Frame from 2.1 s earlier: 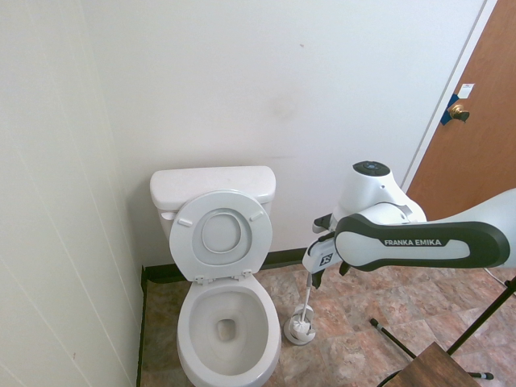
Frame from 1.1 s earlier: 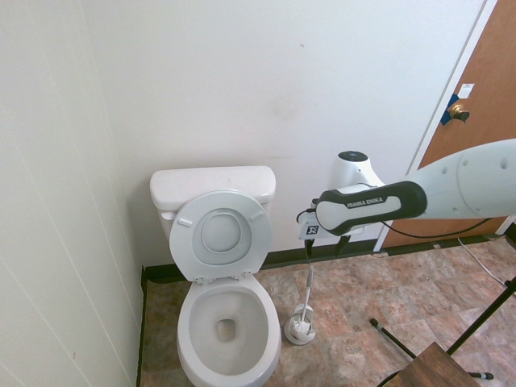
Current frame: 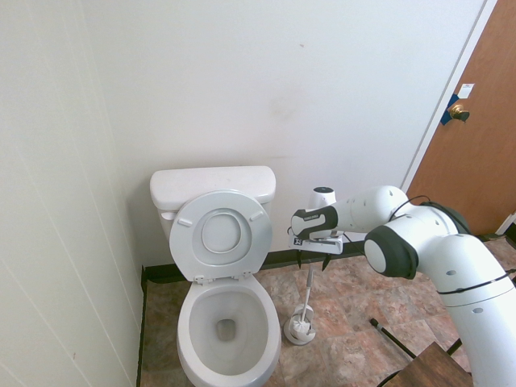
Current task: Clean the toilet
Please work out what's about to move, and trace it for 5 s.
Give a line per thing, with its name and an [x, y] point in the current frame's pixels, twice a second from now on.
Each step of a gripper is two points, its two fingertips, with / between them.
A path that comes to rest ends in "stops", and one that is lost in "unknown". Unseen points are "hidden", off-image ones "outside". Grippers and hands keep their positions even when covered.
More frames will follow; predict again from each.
white toilet brush: [304, 308] [304, 308] [304, 308] [304, 308] [304, 308] [303, 309] [308, 310] [315, 302] [322, 289] [309, 284] [274, 290]
robot gripper: [300, 268]/[322, 271] [299, 277]/[321, 279] [300, 281]/[318, 284] [302, 282]/[313, 284] [305, 285]/[310, 285] [305, 288]/[310, 287] [311, 293]/[317, 291] [320, 287]/[326, 284] [328, 274]/[334, 271] [315, 270]/[321, 267] [279, 276]/[285, 273]

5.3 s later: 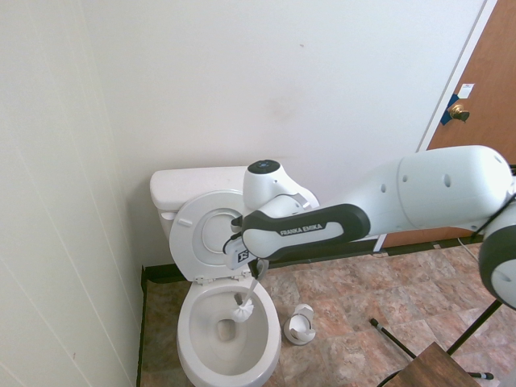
white toilet brush: [250, 294] [231, 295] [224, 298] [210, 310] [210, 325] [230, 330] [253, 335] [253, 318] [245, 320] [263, 310] [286, 297]
robot gripper: [256, 280]/[260, 277] [233, 285]/[238, 283] [224, 288]/[229, 286] [206, 298]/[212, 296] [206, 327]/[213, 323] [234, 337]/[240, 332] [266, 344]/[271, 339] [268, 325]/[273, 321] [254, 319]/[259, 315] [271, 302]/[276, 299] [293, 283]/[299, 281]

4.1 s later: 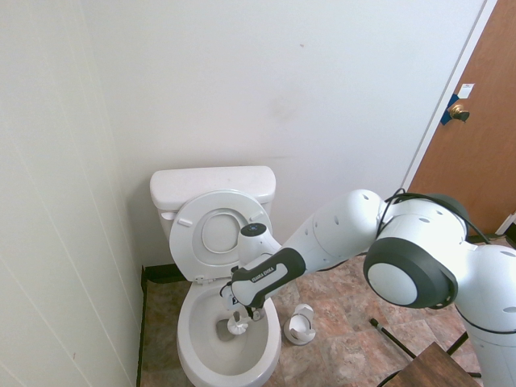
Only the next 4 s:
white toilet brush: [244, 321] [266, 308] [289, 295] [311, 284] [318, 293] [314, 299] [311, 305] [308, 310] [307, 311]
robot gripper: [252, 318]/[257, 314] [274, 299]/[279, 296] [296, 281]/[302, 278] [316, 263]/[323, 262] [321, 272]/[327, 270] [317, 279]/[324, 277] [314, 286]/[320, 284] [311, 292]/[318, 290] [310, 293]/[317, 292]

